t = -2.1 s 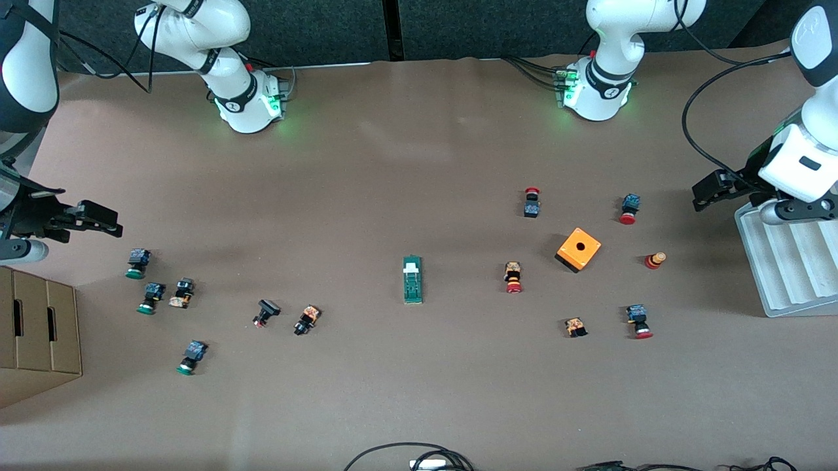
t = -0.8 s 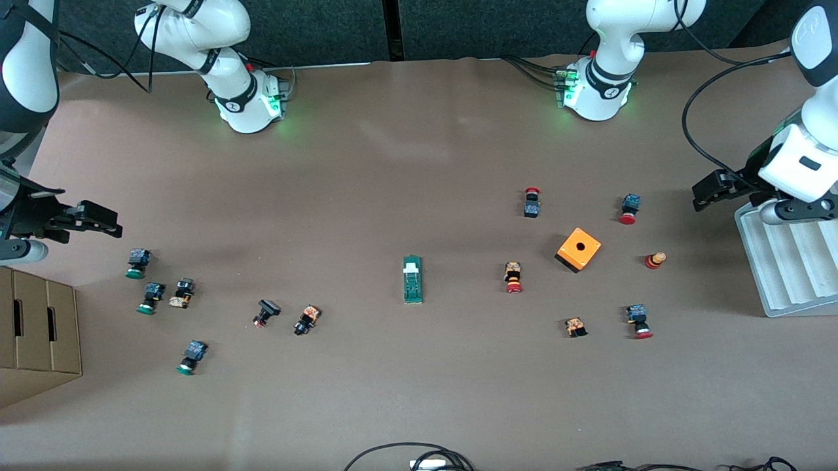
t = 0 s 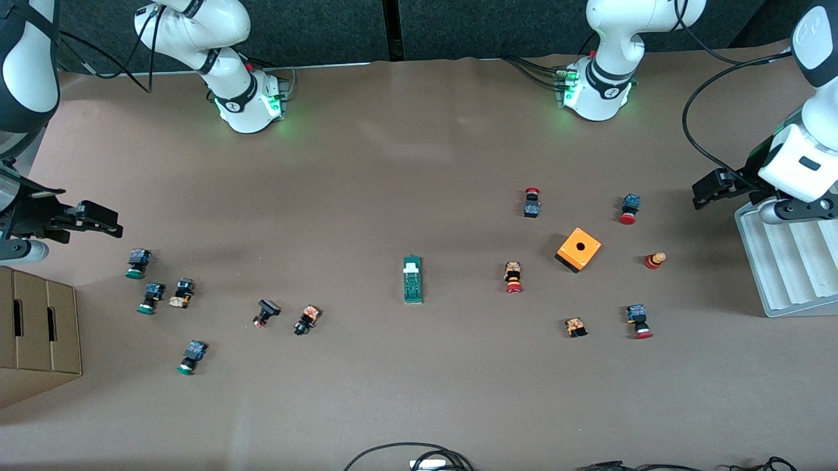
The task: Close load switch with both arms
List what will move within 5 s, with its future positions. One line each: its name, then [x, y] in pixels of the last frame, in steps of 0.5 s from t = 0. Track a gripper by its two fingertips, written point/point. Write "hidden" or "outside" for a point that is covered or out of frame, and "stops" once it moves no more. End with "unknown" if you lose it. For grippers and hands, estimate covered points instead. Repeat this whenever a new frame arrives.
robot's left gripper: [698, 205]/[749, 201] [698, 205]/[749, 200] [698, 205]/[749, 200] [698, 205]/[749, 200] [697, 205]/[749, 200] [697, 204]/[749, 199] [670, 204]/[721, 203] [557, 199]/[605, 195] [477, 212]/[523, 204] [422, 224]/[463, 217] [402, 240]/[440, 233]

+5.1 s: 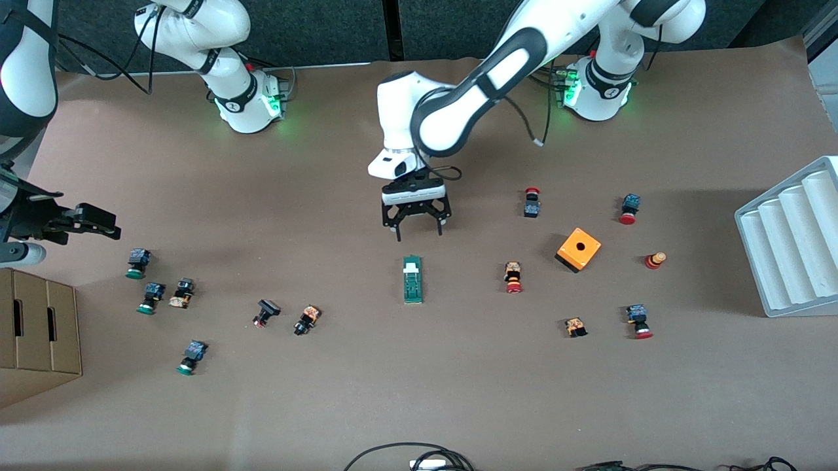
robot's left gripper: [400, 242]/[438, 236] [392, 251]/[427, 249] [395, 260]/[428, 260] [395, 266]/[423, 265] stops
robot's right gripper: [68, 241]/[117, 237] [88, 248]/[134, 243] [126, 259]/[168, 256] [197, 266]/[235, 273] [277, 272]/[308, 292] [353, 268]/[372, 298] [393, 258]/[403, 291] [402, 255]/[408, 283] [405, 255]/[411, 278] stops

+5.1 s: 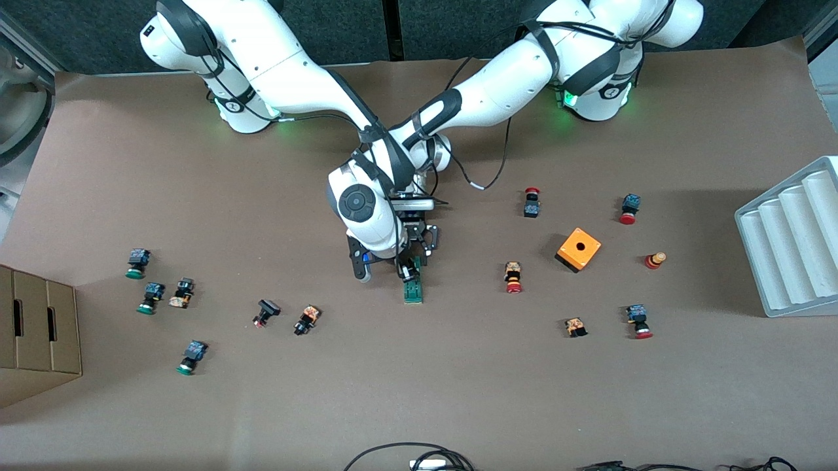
white load switch lever: [411, 268] [411, 268] [411, 268] [411, 269] [411, 272] [411, 277] [411, 280] [411, 283] [411, 285] stops
robot's right gripper: [409, 259]/[413, 274] [409, 264]/[411, 276] [409, 265]/[411, 274] [408, 265]/[410, 274] [408, 270]/[409, 277] [405, 276]/[406, 283] [410, 278]/[411, 285] [412, 280]/[414, 287] stops

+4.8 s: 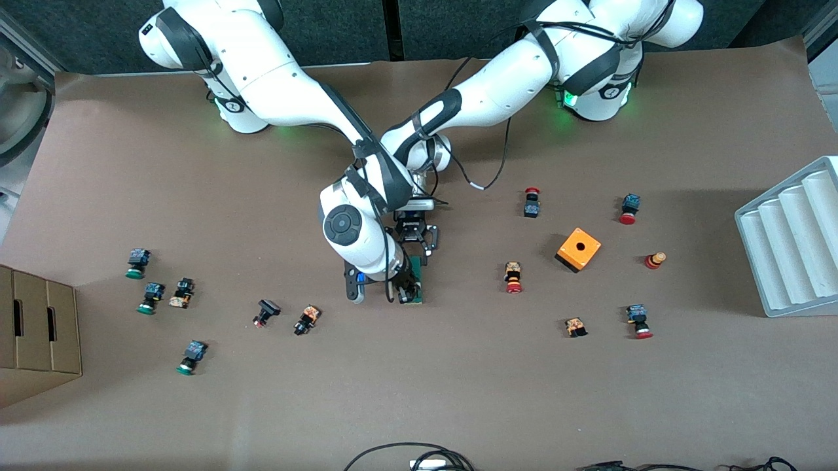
robot's right gripper: [413, 284]/[414, 289] [413, 289]/[413, 295] [412, 296]/[412, 303] [411, 298]/[412, 305] [411, 300]/[412, 307] [410, 296]/[412, 309] [404, 284]/[409, 310] [389, 279]/[399, 314] [357, 268]/[375, 302] [302, 254]/[330, 282] [181, 224]/[217, 237]

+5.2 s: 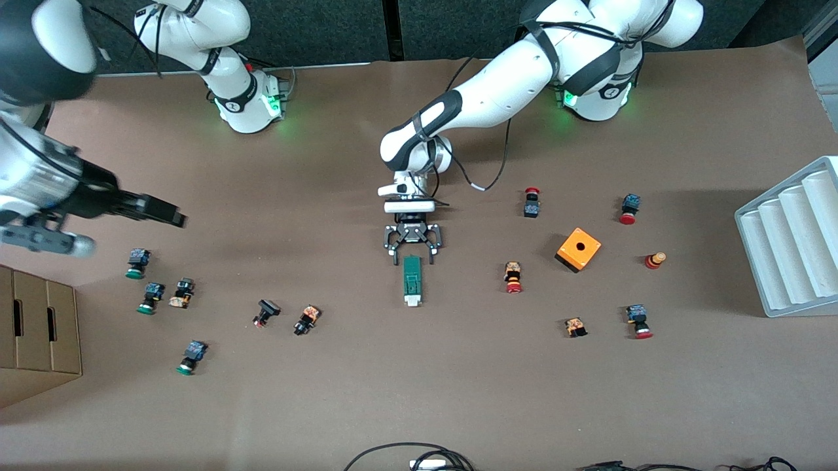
robot's left gripper: [396, 267]/[429, 266] [392, 262]/[425, 260] [392, 249]/[427, 249] [409, 242]/[447, 246] [436, 230]/[479, 236] [505, 225]/[554, 236] [607, 231]/[661, 240] [689, 237]/[746, 246] [730, 230]/[786, 234] [730, 216]/[784, 216] [722, 215]/[775, 215]
robot's right gripper: [140, 218]/[180, 224] [75, 210]/[117, 207] [73, 215]/[117, 211] [79, 219]/[123, 216] [79, 223]/[124, 220] [76, 232]/[120, 229] stops

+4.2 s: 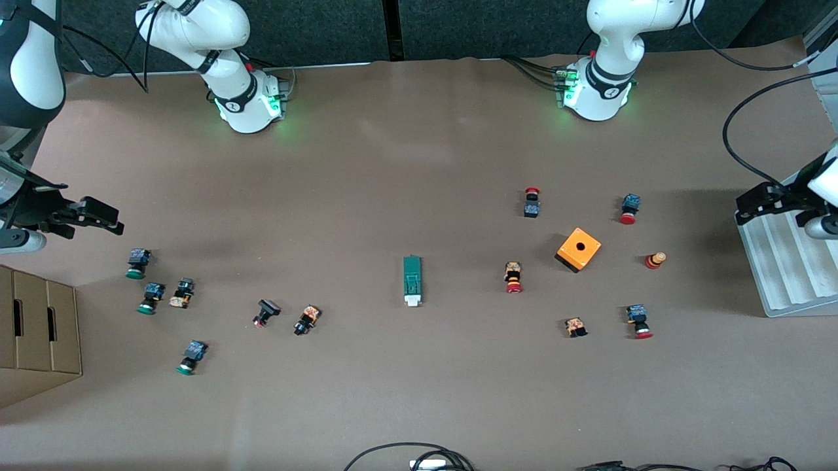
robot's left gripper: [740, 221]/[795, 222] [720, 215]/[774, 216] stops
robot's right gripper: [74, 236]/[119, 232] [74, 236]/[119, 233] [74, 236]/[119, 233] [74, 236]/[120, 233] [83, 239]/[128, 235] [79, 236]/[123, 230] [100, 236]/[109, 235] [101, 236]/[107, 235] [80, 237]/[118, 231] [72, 236]/[119, 229] [73, 236]/[119, 229]

